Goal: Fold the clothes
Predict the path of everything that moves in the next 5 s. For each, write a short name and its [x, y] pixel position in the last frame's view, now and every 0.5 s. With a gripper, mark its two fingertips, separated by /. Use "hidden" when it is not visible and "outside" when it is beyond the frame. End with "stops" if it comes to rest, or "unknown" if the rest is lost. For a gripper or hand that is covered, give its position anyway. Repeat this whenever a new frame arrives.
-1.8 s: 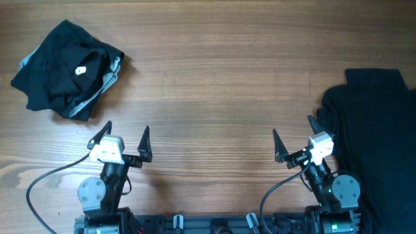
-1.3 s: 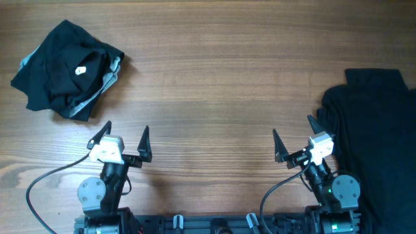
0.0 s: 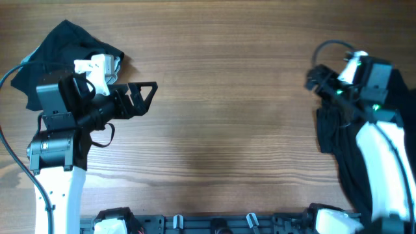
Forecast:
black polo shirt: [384, 153] [382, 152] [380, 150] [373, 142] [327, 125] [272, 117] [253, 115] [230, 107] [244, 96] [241, 98] [239, 100]
robot's left gripper: [128, 87]/[155, 87] [128, 84]/[155, 85] [127, 79]/[154, 80] [126, 77]/[154, 78] [123, 75]/[151, 76] [169, 84]/[186, 85] [173, 92]/[173, 92] [120, 80]/[130, 74] [124, 95]/[141, 86] [149, 108]/[157, 105] [142, 104]/[157, 99]
robot's right gripper: [312, 72]/[335, 88] [318, 92]/[319, 93] [288, 59]/[303, 69] [334, 78]/[342, 91] [199, 86]/[203, 88] [274, 61]/[286, 67] [284, 78]/[298, 84] [320, 97]/[320, 97] [349, 34]/[360, 44] [350, 47]/[367, 63] [323, 64]/[339, 77]

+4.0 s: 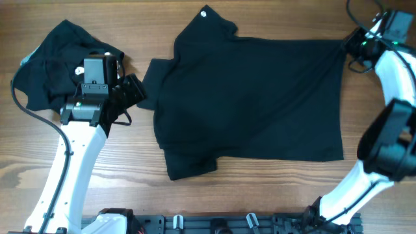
black polo shirt: [244, 96] [241, 98] [239, 100] [236, 98] [242, 90] [252, 84] [252, 84] [252, 84] [252, 86] [248, 86] [252, 97]
robot's left gripper: [124, 95]/[141, 86] [149, 108]/[157, 105] [142, 104]/[157, 99] [141, 101]/[156, 95] [142, 99]/[158, 93] [184, 122]/[200, 122] [193, 136]/[208, 137] [205, 136]/[220, 136] [200, 153]/[217, 156] [208, 150]/[208, 150] [84, 26]/[84, 26]
robot's right gripper: [349, 34]/[360, 44] [350, 47]/[367, 63] [323, 64]/[339, 77] [326, 75]/[341, 88] [364, 30]/[378, 47] [368, 6]/[383, 16] [381, 77]/[388, 96] [357, 95]/[359, 99] [373, 91]/[374, 91] [374, 91]/[374, 92] [370, 86]/[370, 86]

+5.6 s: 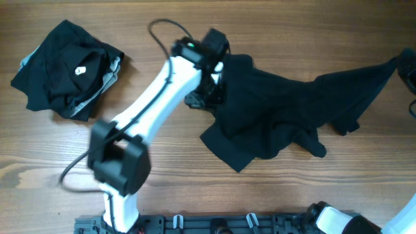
black polo shirt: [285, 105] [285, 105] [284, 105] [282, 105] [281, 105] [260, 95] [246, 89] [242, 88] [231, 86] [194, 78] [218, 78]
robot's left gripper: [212, 107]/[214, 107] [192, 115]/[193, 115] [203, 110]/[225, 112] [203, 115]/[203, 115] [219, 120]/[220, 120] [152, 80]/[153, 80] [199, 128]/[203, 129] [206, 129]/[210, 130] [118, 64]/[118, 64] [20, 36]/[20, 36] outside
robot's right gripper: [400, 60]/[400, 60] [399, 59]/[399, 60] [401, 60]/[402, 60] [404, 58]/[404, 59] [405, 57]/[406, 58] [376, 56]/[377, 56] [369, 51]/[369, 52] [369, 51]/[370, 51] [363, 64]/[364, 65] [391, 74]/[391, 74] outside

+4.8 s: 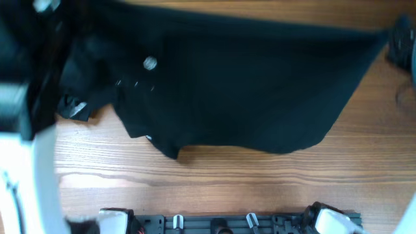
black polo shirt: [218, 78] [218, 79] [220, 89] [222, 104] [225, 110] [224, 112] [224, 112] [224, 112] [227, 109] [230, 107] [231, 107]
robot's left gripper: outside outside [144, 113]/[144, 113] [142, 162]/[143, 162] [146, 160]/[154, 157] [144, 102]/[154, 98] [148, 102]/[157, 99] [148, 102]/[158, 99] [148, 102]/[158, 98] [146, 103]/[156, 99] [167, 129]/[175, 127]
robot's right gripper: [394, 27]/[394, 27] [378, 16]/[378, 16] [336, 104]/[337, 105] [332, 145]/[334, 146] [332, 125]/[349, 138] [301, 76]/[310, 81] [306, 80]/[307, 81] [319, 74]/[330, 81] [313, 104]/[313, 105] [335, 82]/[350, 93] [317, 156]/[317, 156]

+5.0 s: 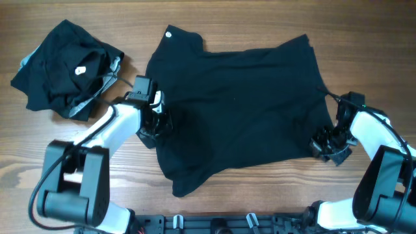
black polo shirt: [231, 107] [219, 111] [219, 113] [220, 114] [221, 115] [226, 118] [230, 121] [231, 122] [228, 120] [225, 118] [230, 120]
robot's left gripper: [167, 129]/[175, 127] [132, 117]/[143, 111] [151, 128]/[164, 124] [153, 150]/[164, 146] [144, 169]/[149, 163] [143, 161]/[151, 153] [153, 65]/[161, 64] [167, 67]/[175, 67] [158, 60]/[160, 60] [158, 53]/[168, 52] [148, 65]/[164, 63]
robot's right gripper: [317, 156]/[317, 156] [312, 129]/[324, 140] [315, 156]/[315, 156] [334, 82]/[342, 90] [294, 69]/[304, 75] [332, 66]/[341, 73] [309, 118]/[309, 118] [331, 117]/[334, 120] [325, 97]/[326, 97] [323, 120]/[323, 120] [327, 90]/[339, 98]

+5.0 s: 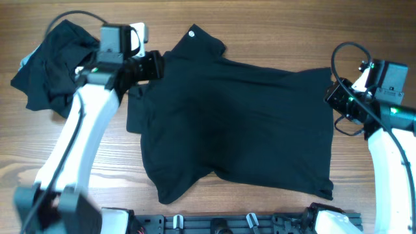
black polo shirt: [230, 120] [230, 120] [232, 119] [234, 118] [234, 118] [234, 113] [234, 108] [234, 107] [234, 107] [234, 107] [234, 103]
robot's left gripper: [148, 65]/[164, 63] [158, 202]/[174, 196] [171, 194]/[173, 192] [166, 171]/[167, 171] [165, 172]/[166, 172] [169, 163]/[169, 162] [169, 161]/[171, 159] [168, 161]/[171, 159] [168, 172]/[181, 165] [170, 156]/[170, 156] [166, 141]/[166, 141]
robot's right gripper: [327, 90]/[339, 98] [322, 101]/[336, 113] [323, 109]/[337, 122] [322, 129]/[327, 135] [319, 92]/[319, 92] [316, 55]/[317, 58] [304, 143]/[310, 151] [303, 157]/[312, 169] [314, 154]/[315, 154] [314, 150]/[315, 151] [314, 150]/[315, 150]

